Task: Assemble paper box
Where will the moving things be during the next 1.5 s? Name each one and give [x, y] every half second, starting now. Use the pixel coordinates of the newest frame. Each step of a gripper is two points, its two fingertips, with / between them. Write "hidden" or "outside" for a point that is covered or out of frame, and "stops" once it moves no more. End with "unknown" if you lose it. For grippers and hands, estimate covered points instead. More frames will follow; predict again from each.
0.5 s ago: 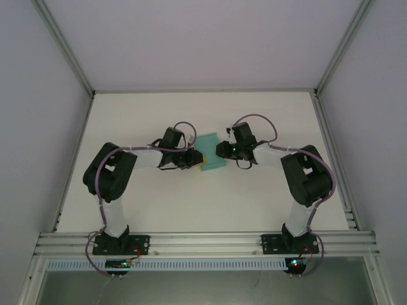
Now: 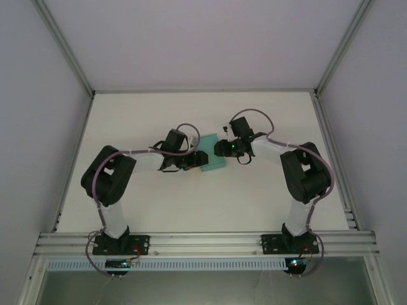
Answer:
robot's left gripper: [201, 163]/[210, 160] [194, 153]/[210, 151] [112, 140]/[133, 131] [110, 148]/[132, 144]
robot's right gripper: [214, 150]/[223, 150] [217, 141]/[233, 141] [263, 134]/[286, 136] [276, 137]/[298, 140]

